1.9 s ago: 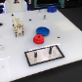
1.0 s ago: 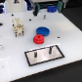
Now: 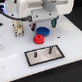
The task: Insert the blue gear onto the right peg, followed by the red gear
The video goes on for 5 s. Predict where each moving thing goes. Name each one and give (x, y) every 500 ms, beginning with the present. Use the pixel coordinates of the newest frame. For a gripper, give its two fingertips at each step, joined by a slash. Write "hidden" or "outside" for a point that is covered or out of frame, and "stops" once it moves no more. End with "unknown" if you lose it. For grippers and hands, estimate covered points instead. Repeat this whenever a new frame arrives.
blue gear: (43, 31) (43, 31) (43, 31) (45, 30) (48, 28) (51, 29) (54, 34) (54, 42) (52, 46) (52, 47) (51, 50)
gripper: (34, 29)/(52, 26) (34, 33)/(51, 30) (36, 33)/(50, 30) (38, 30)/(50, 29) (40, 28)/(53, 26) (43, 28)/(57, 26) (44, 35)/(60, 33) (44, 43)/(60, 41) (43, 48)/(58, 45) (42, 49)/(58, 46) (42, 50)/(57, 47)

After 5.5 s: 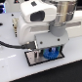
red gear: hidden hidden (39, 39) (39, 39) (39, 39) (39, 39) (39, 39) (39, 39) (39, 39) (39, 39) (41, 37)
gripper: (42, 54)/(57, 51) (43, 52)/(60, 49) (42, 41)/(64, 37) (38, 32)/(60, 29) (35, 33)/(56, 30) (31, 34)/(52, 31) (27, 36)/(48, 34) (27, 39)/(47, 37) (27, 41)/(47, 39) (31, 41)/(45, 39) (34, 38)/(44, 37)

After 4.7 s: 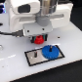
red gear: (39, 39) (42, 35) (45, 34) (47, 37) (50, 41) (50, 44) (50, 44) (51, 44) (51, 45) stops
gripper: (33, 41)/(42, 39) (35, 36)/(45, 35) (38, 35)/(48, 33) (40, 38)/(51, 36) (43, 44)/(54, 42) (43, 46)/(54, 44) (43, 46)/(54, 44) (44, 46)/(55, 44) (44, 47)/(55, 45) (44, 47)/(55, 45) (44, 47)/(55, 45)

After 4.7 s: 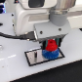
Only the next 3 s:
red gear: (51, 45) (51, 46) (51, 46) (52, 45) (52, 46) (51, 48) (51, 49)
gripper: (44, 47)/(55, 45) (44, 48)/(55, 46) (44, 48)/(55, 46) (45, 46)/(56, 44) (45, 48)/(55, 46) (44, 51)/(55, 49) (44, 52)/(55, 50)

